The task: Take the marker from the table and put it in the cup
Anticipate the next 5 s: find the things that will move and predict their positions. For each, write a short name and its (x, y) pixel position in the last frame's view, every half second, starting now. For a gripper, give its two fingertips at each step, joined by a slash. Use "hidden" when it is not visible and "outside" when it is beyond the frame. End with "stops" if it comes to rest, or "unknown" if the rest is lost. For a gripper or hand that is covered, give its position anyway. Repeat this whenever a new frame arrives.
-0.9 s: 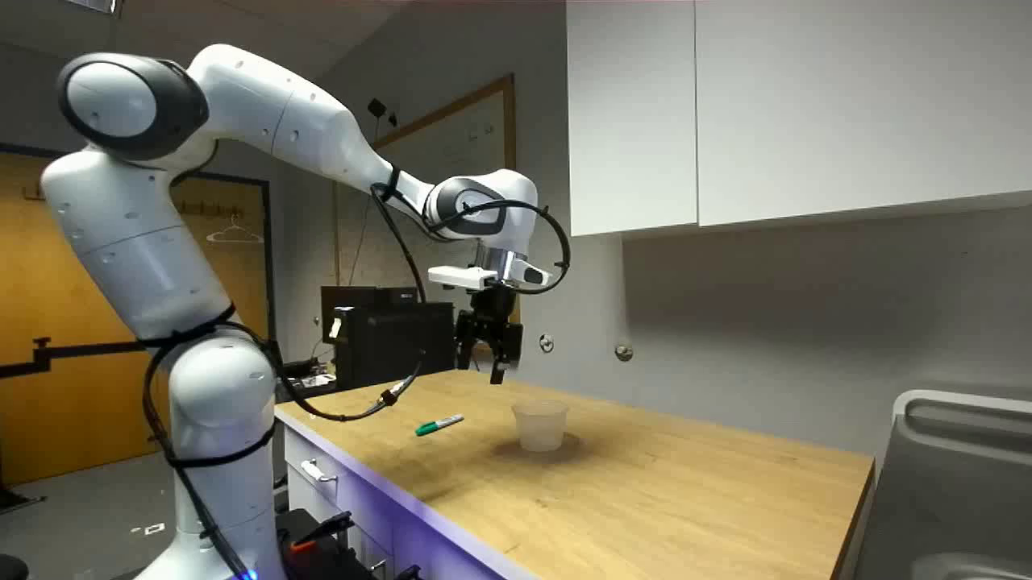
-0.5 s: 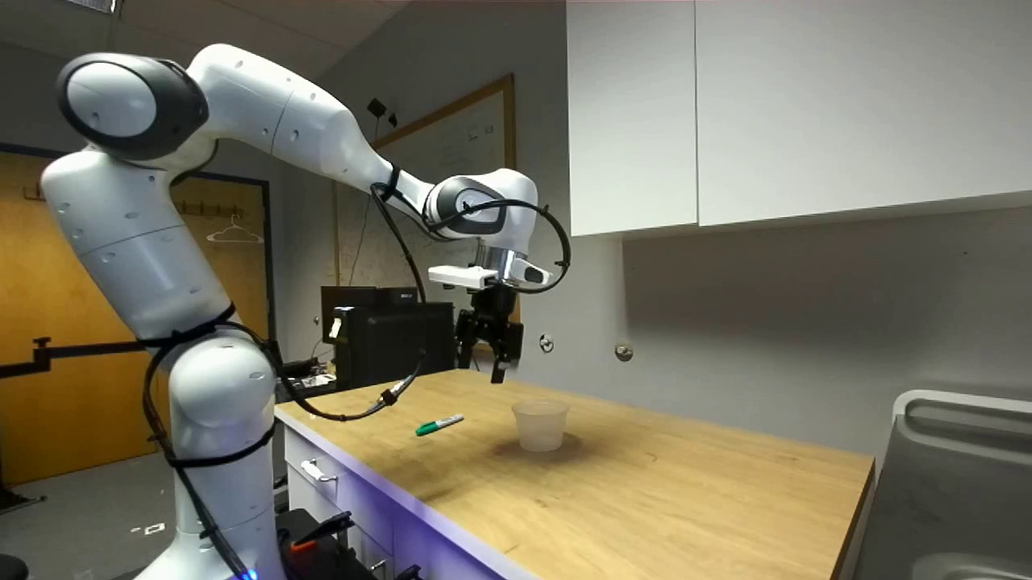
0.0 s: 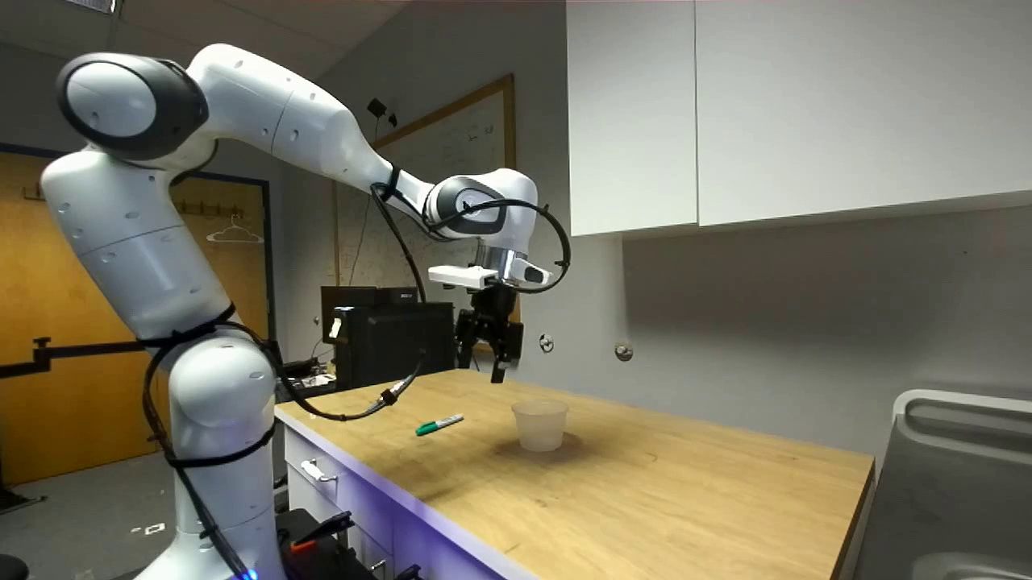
green-capped marker: (439, 425) (439, 425) (439, 425) (439, 425) (439, 425) (439, 425) (439, 425) (439, 425) (437, 424) (445, 397) (472, 361)
gripper: (497, 383)/(466, 369) (498, 384)/(466, 371) (499, 374)/(470, 369) (492, 361)/(464, 359) (485, 380)/(459, 375) (476, 403)/(449, 397) (459, 425)/(431, 418) (445, 434)/(427, 430) (441, 432)/(431, 430) (448, 404)/(437, 402) (481, 365)/(471, 365)

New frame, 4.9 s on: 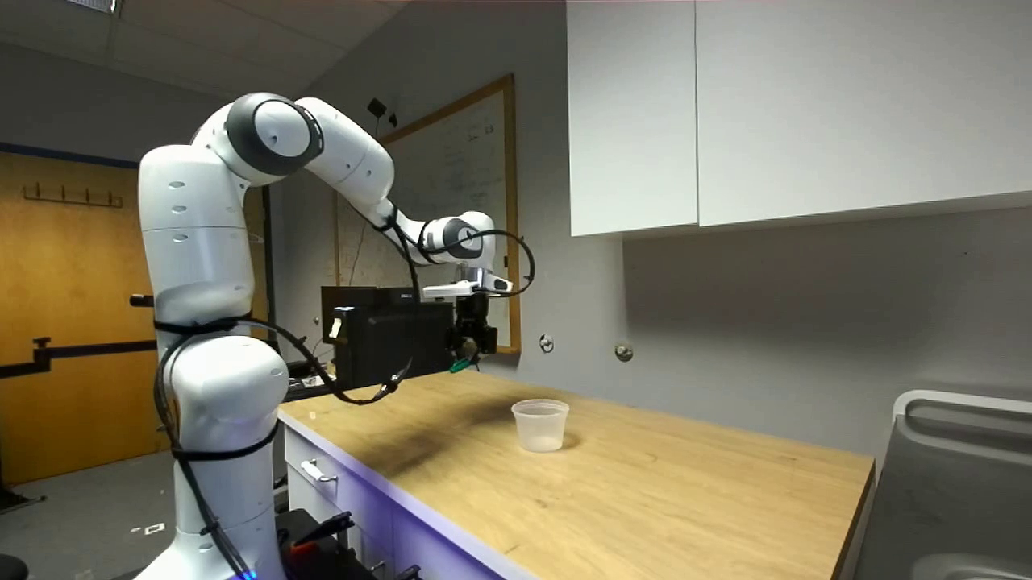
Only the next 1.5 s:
green-capped marker: (466, 362) (509, 352) (542, 358) (553, 374)
gripper: (474, 369)/(463, 368) (522, 356)/(510, 355) (557, 363)/(545, 362) (567, 380)/(556, 378)

